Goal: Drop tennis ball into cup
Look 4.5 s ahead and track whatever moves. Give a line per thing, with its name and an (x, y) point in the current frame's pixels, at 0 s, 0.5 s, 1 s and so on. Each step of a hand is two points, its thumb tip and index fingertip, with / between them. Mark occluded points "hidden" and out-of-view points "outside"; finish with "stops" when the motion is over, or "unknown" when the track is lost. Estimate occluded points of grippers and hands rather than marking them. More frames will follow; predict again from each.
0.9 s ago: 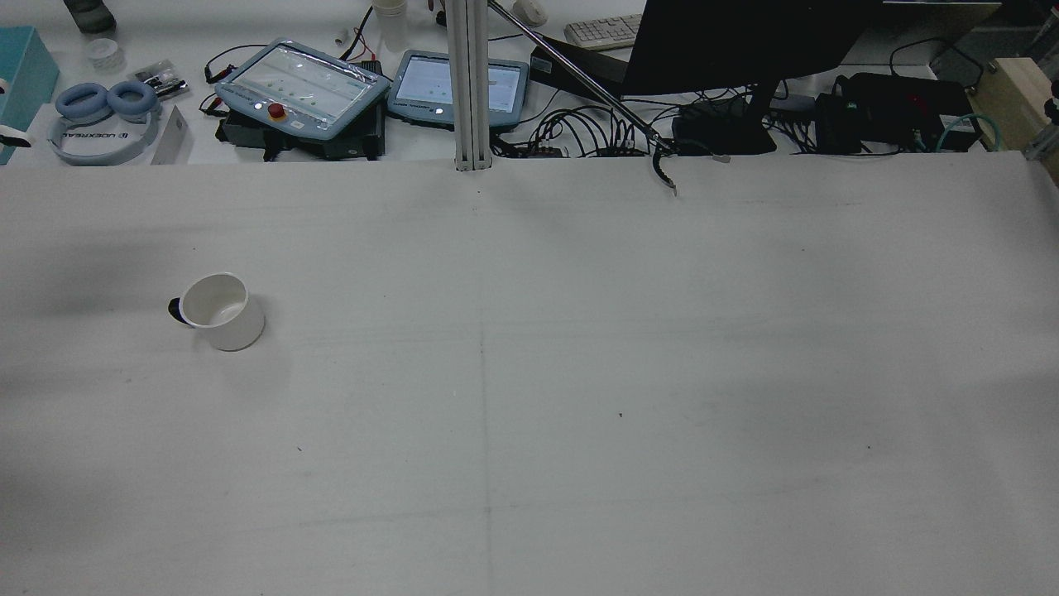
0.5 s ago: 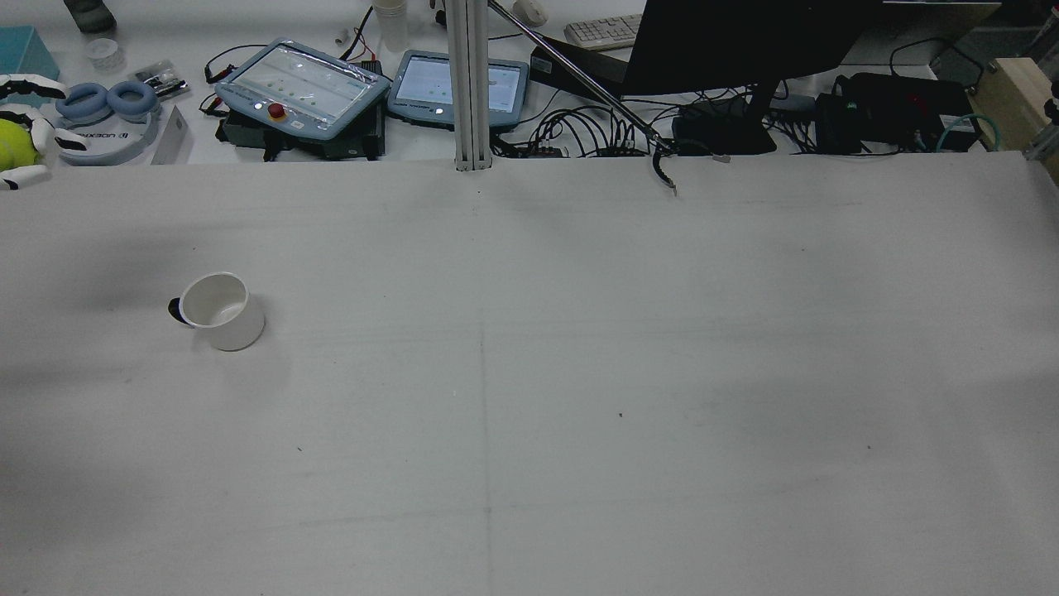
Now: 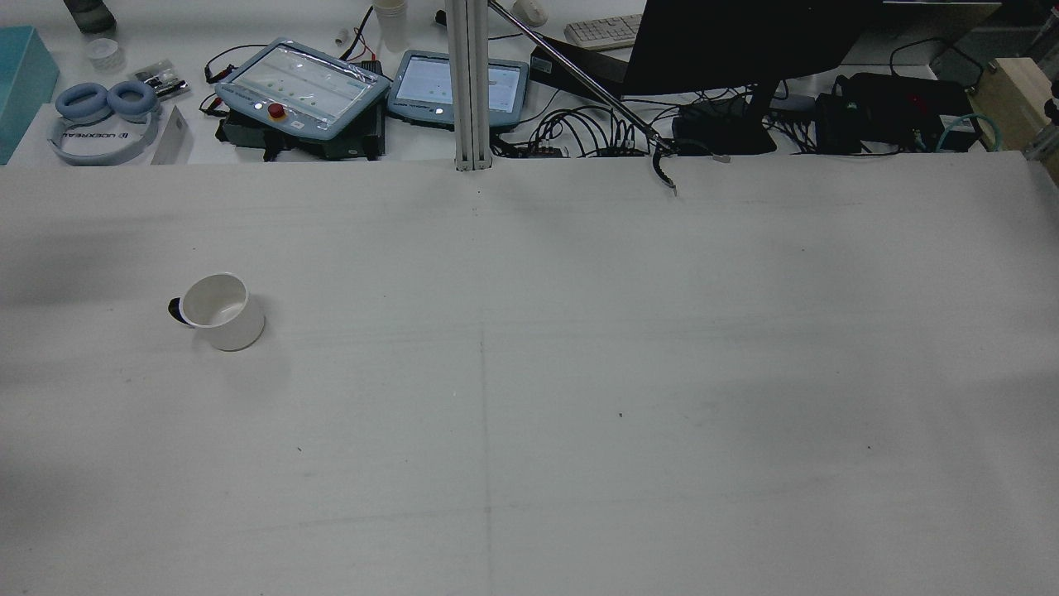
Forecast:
yellow tennis ball: hidden hidden hidden (148, 199) (163, 218) (183, 255) (191, 285) (198, 314) (208, 338) (222, 349)
white mug with black handle: (220, 311) (220, 311) (220, 311) (220, 311) (220, 311) (218, 314) (211, 321) (205, 328) (206, 336) (222, 345)
five-fingered robot hand: outside outside outside (181, 249)/(213, 151) (193, 267)/(226, 172) (208, 297)/(240, 202) (210, 301)/(245, 203) (212, 304)/(250, 205) (176, 273)/(212, 167) (61, 169)/(85, 50)

